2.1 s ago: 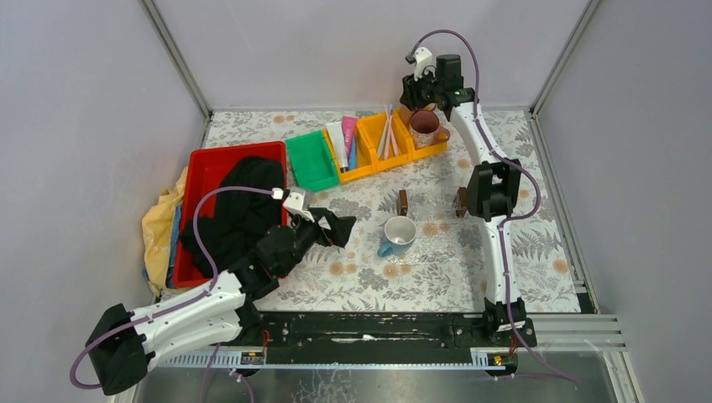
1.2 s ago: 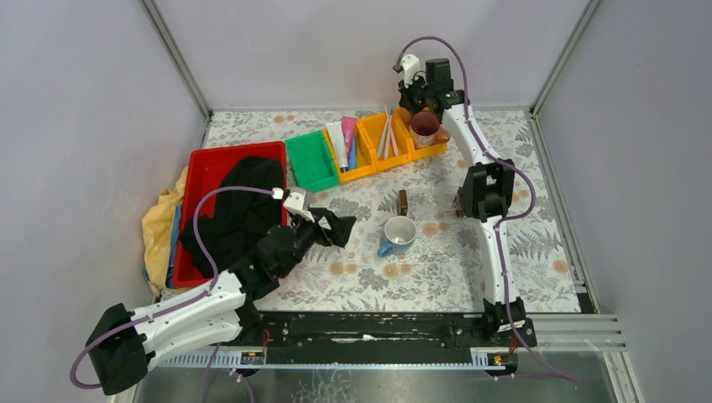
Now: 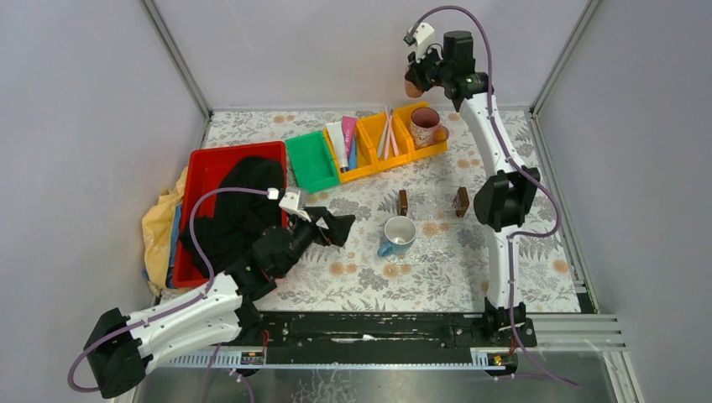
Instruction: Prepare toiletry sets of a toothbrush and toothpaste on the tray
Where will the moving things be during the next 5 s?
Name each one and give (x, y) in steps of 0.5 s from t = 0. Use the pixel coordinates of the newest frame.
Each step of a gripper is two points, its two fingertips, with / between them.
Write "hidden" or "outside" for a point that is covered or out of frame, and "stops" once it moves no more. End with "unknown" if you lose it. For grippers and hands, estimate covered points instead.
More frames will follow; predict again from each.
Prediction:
small pink mug with white interior: (416, 86) (431, 141) (444, 215) (444, 239) (440, 238) stops
robot's left gripper: (328, 209)/(355, 216) (332, 212)/(357, 220) (343, 212)/(364, 221) (345, 213)/(366, 222) (343, 213)/(363, 222) (342, 215)/(362, 224) (341, 214)/(361, 222) (340, 214)/(360, 223) (338, 212)/(360, 222) (338, 212)/(360, 222) (338, 218)/(358, 229)
robot's right gripper: (407, 73)/(407, 73) (422, 116)/(422, 116) (439, 216)/(439, 216) (435, 234)/(435, 234) (425, 237)/(425, 237) (422, 235)/(422, 235) (420, 238)/(423, 233) (418, 246)/(425, 231) (429, 233)/(440, 212) (437, 230)/(447, 210) (444, 239)/(442, 208)

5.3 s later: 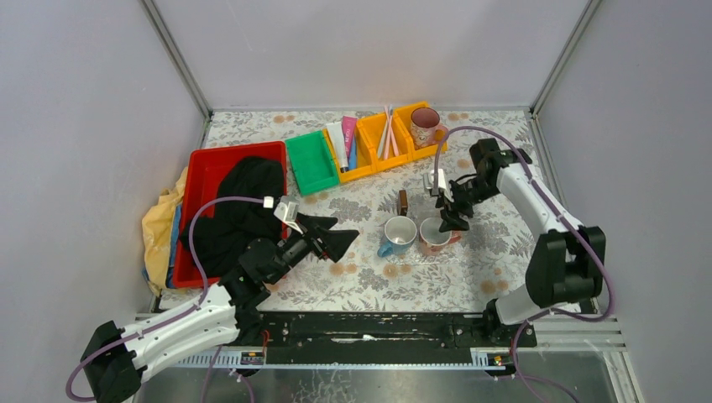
robot's right gripper: (440, 232)/(436, 209) (435, 229)/(433, 217) (433, 222)/(433, 222) (439, 220)/(439, 220) (445, 224)/(445, 224) (447, 223)/(447, 223) (445, 222)/(448, 221) (438, 224)/(452, 218) (439, 208)/(454, 197) (433, 179)/(447, 168) (428, 156)/(442, 144)

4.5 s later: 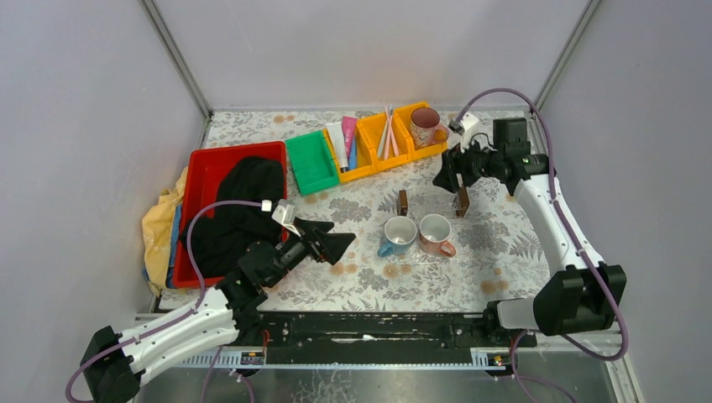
tall patterned pink mug: (426, 127) (426, 127) (426, 127) (426, 127) (426, 127) (426, 127) (425, 125) (427, 107) (431, 124) (455, 156) (473, 197)
robot's right gripper: (434, 182)/(448, 170) (428, 157)/(442, 145) (425, 145)/(438, 135) (426, 121)/(442, 115) (430, 109)/(442, 106) (431, 114)/(438, 113) (435, 112)/(435, 112) (440, 90)/(440, 90) (444, 104)/(444, 104) (477, 142)/(477, 142) (492, 187)/(492, 187)

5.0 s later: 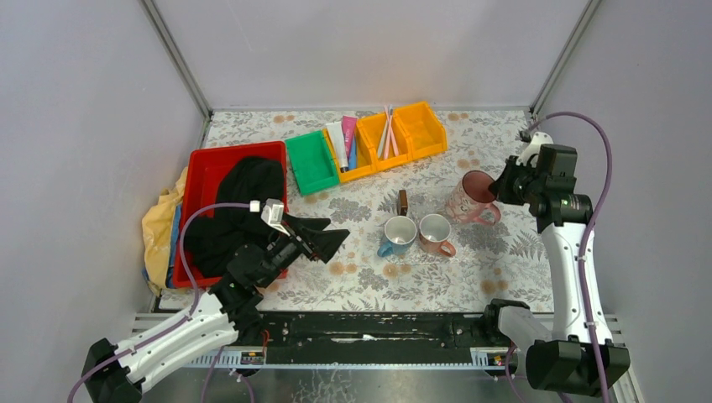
tall patterned pink mug: (473, 197) (474, 210) (475, 220) (474, 225) (473, 228) (473, 228) (473, 228) (472, 228) (470, 227) (472, 231) (474, 233)
robot's right gripper: (492, 186)/(492, 186) (497, 204)/(497, 204) (496, 213)/(496, 213) (495, 217)/(495, 217) (493, 220)/(493, 220) (490, 219)/(493, 219) (488, 218)/(493, 219) (486, 212)/(495, 213) (484, 216)/(487, 216) (487, 221)/(490, 220) (483, 224)/(489, 223)

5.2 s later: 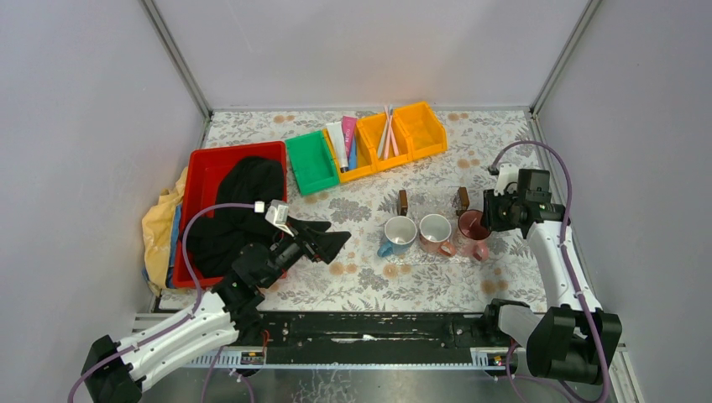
robot's left gripper: (332, 224)/(351, 233) (332, 224)/(350, 233) (333, 189)/(358, 199) (357, 152)/(380, 158) (373, 123)/(397, 126) (385, 126)/(401, 126) (385, 134)/(395, 134) stops
robot's right gripper: (481, 222)/(489, 221) (476, 212)/(493, 208) (448, 190)/(465, 179) (453, 186)/(467, 175) (454, 187)/(469, 178) stops

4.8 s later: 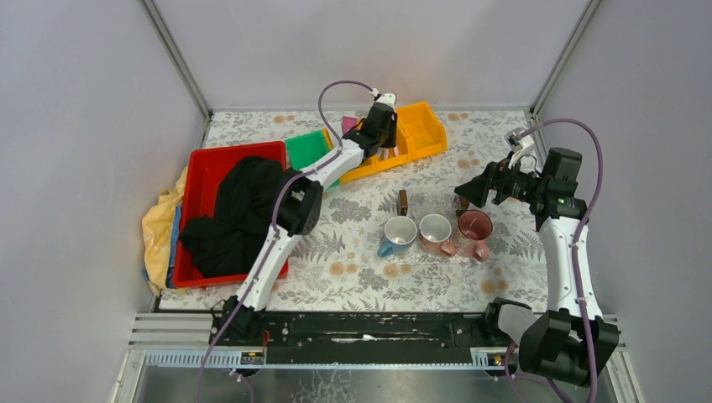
pink toothbrush: (388, 134) (388, 134) hidden hidden (383, 129) (374, 128) (371, 154) (370, 186) (373, 210) (381, 221) (387, 225)
robot's left gripper: (384, 134)/(392, 135) (384, 136)/(391, 137) (385, 140)/(391, 142) (386, 140)/(388, 141) (385, 118)/(388, 119) (377, 130)/(380, 131) (376, 162)/(379, 164) (374, 196)/(376, 199) (380, 218)/(383, 221) (386, 224)/(388, 227) (399, 234)/(402, 237)
robot's right gripper: (456, 189)/(472, 179) (456, 189)/(472, 179) (456, 190)/(472, 180) (456, 189)/(472, 180) (456, 189)/(472, 180) (453, 193)/(464, 181) (449, 223)/(453, 197) (443, 234)/(445, 200) (437, 241)/(434, 204) (430, 241)/(425, 204) (412, 232)/(405, 203)

